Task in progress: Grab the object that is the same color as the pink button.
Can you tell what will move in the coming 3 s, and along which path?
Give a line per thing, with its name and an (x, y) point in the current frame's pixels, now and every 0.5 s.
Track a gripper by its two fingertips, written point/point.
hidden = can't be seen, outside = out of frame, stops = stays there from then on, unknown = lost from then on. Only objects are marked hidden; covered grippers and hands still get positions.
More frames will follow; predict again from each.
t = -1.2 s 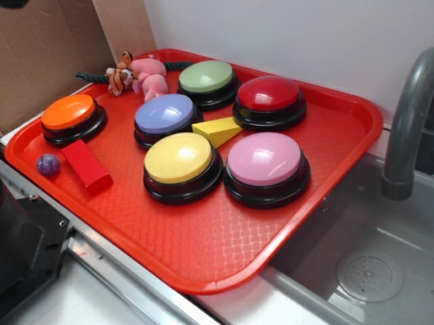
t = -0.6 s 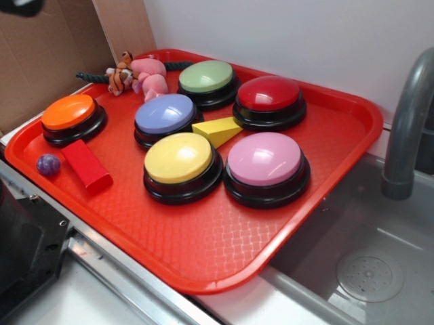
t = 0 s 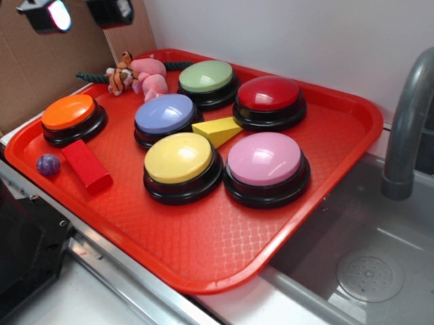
pink plush bunny: (151, 77) (151, 77) (152, 77) (159, 79) (163, 80) (132, 54) (101, 41)
robot's right gripper: (68, 32)/(118, 25) (89, 40)/(137, 24) (114, 64)/(156, 47) (150, 84)/(186, 68) (155, 85)/(183, 71) (138, 61)/(166, 52) (129, 47)/(156, 46)

